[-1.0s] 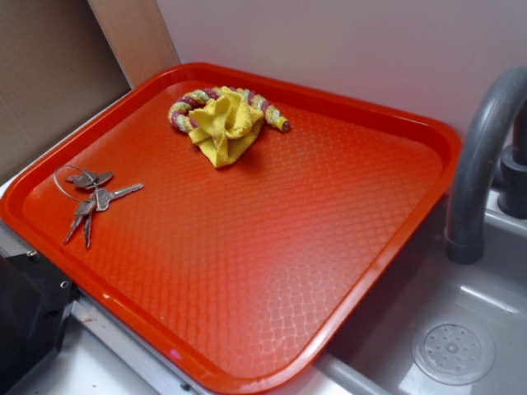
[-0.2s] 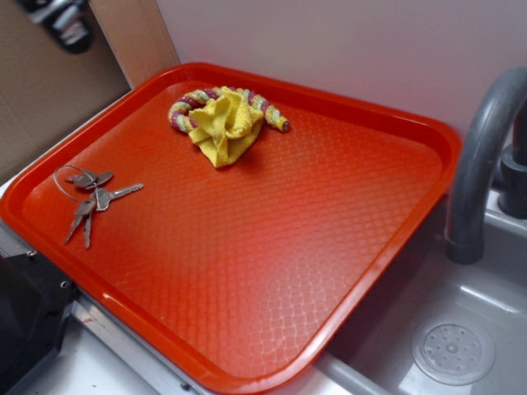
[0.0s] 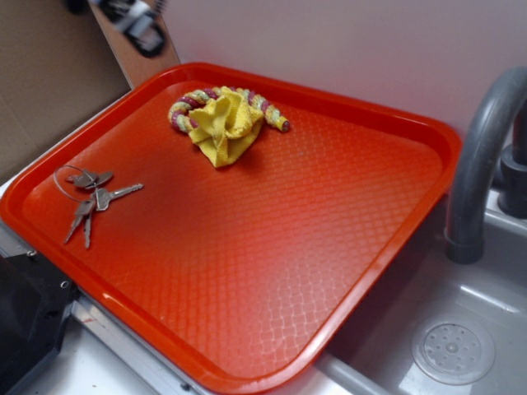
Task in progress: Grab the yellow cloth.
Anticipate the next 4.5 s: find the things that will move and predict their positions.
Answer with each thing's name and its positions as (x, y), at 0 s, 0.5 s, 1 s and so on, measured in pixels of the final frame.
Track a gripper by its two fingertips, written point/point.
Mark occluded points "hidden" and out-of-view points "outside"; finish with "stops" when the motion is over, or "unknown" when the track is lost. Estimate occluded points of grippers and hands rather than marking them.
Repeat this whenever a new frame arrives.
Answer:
yellow cloth: (225, 128) (226, 131) (225, 135) (223, 136) (223, 136) (224, 137) (226, 141) (225, 141) (223, 138) (217, 138)
robot's right gripper: (119, 24)/(140, 42) (197, 116)/(208, 137) (189, 134)/(199, 151) (131, 63)/(136, 68) (105, 27)/(113, 34) (203, 64)/(215, 92) (229, 124)/(234, 153) (231, 126)/(236, 140) (227, 119)/(231, 126) (219, 113)/(224, 118)

